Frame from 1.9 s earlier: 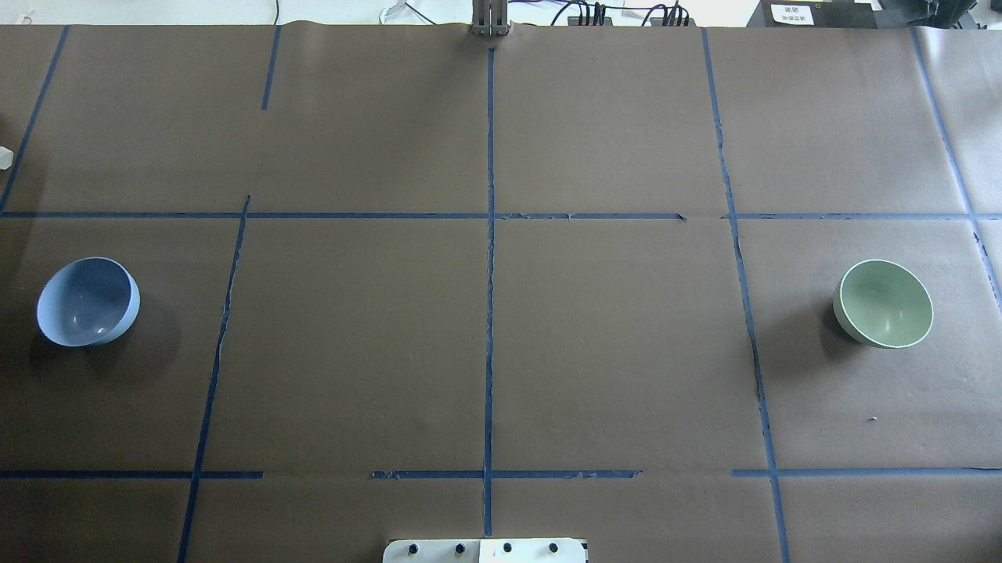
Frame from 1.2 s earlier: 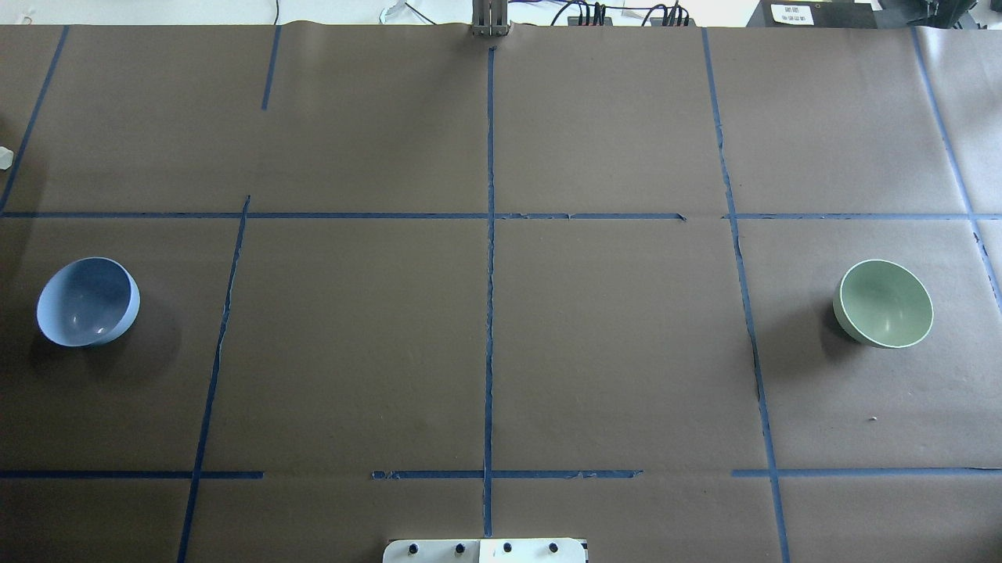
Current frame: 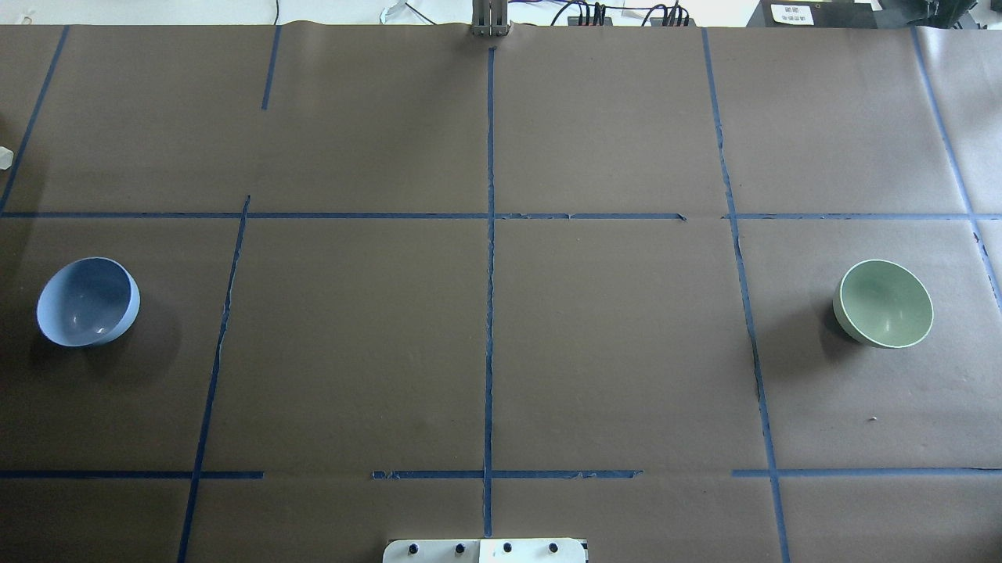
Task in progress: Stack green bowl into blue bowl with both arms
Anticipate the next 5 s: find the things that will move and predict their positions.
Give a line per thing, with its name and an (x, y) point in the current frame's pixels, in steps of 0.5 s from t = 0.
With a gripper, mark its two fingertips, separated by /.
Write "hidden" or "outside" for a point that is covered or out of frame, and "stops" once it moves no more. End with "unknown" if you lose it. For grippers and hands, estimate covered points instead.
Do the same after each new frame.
blue bowl: (88, 302) (88, 302) (88, 302) (93, 298) (139, 267) (343, 257) (396, 267) (449, 276) (492, 283) stops
robot's left gripper: outside outside outside/(23, 304) (12, 311)/(49, 306) (84, 284)/(87, 283) (316, 279)/(319, 278) (433, 288)/(436, 287) (440, 293)/(443, 293) (424, 295)/(454, 287) (371, 278)/(433, 258) (364, 275)/(425, 255)
robot's right gripper: outside outside outside outside outside outside outside outside outside (968, 267)/outside (915, 276)/(963, 280)

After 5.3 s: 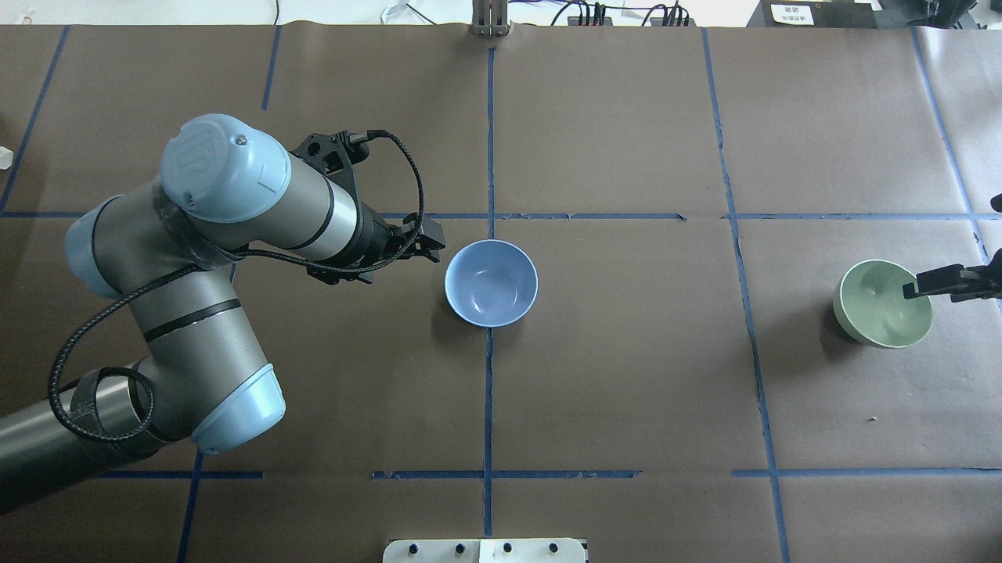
green bowl: (883, 303) (873, 302) (802, 290) (571, 241) (494, 256) (480, 267) (488, 276) (497, 284) (502, 288) stops
robot's left gripper: (364, 275)/(425, 256) (364, 275)/(426, 255) (357, 271)/(419, 250) (305, 279)/(369, 257) (287, 284)/(351, 262) (287, 284)/(351, 262) (287, 285)/(351, 263) (287, 286)/(351, 264) (286, 287)/(350, 265) (258, 291)/(323, 272) (119, 292)/(189, 292)
robot's right gripper: (900, 290)/(944, 293) (886, 309)/(909, 309) (791, 286)/(793, 287) (598, 262)/(600, 263) (519, 283)/(522, 284) (514, 292)/(517, 293) (519, 296)/(522, 298) (505, 290)/(532, 304) (486, 275)/(541, 305) (583, 239)/(637, 273) (772, 223)/(828, 240)

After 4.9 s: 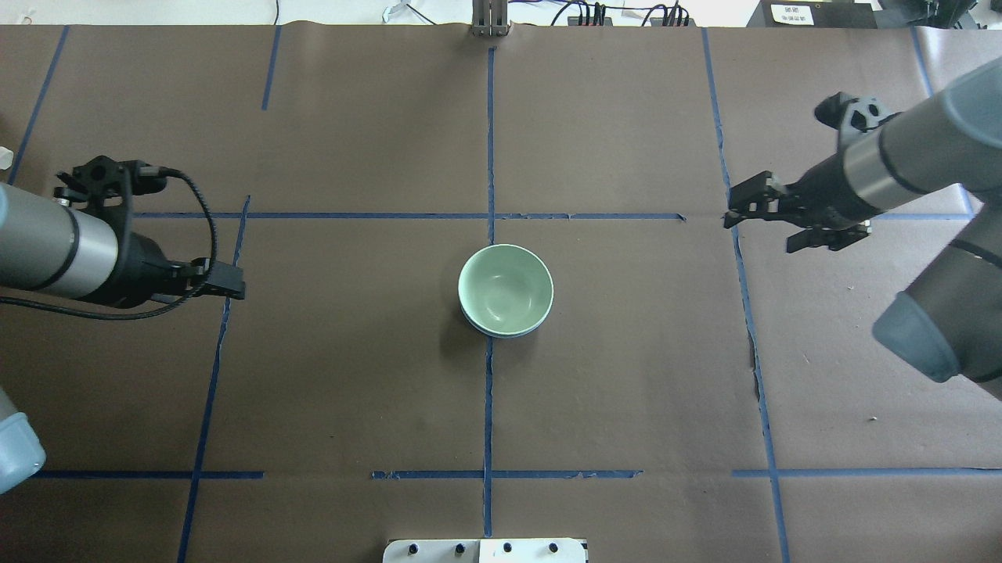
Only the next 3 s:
robot's left gripper: (151, 294)/(220, 291) outside/(20, 280) outside outside outside stops
robot's right gripper: (734, 223)/(790, 244) (942, 241)/(1000, 241) outside outside stops

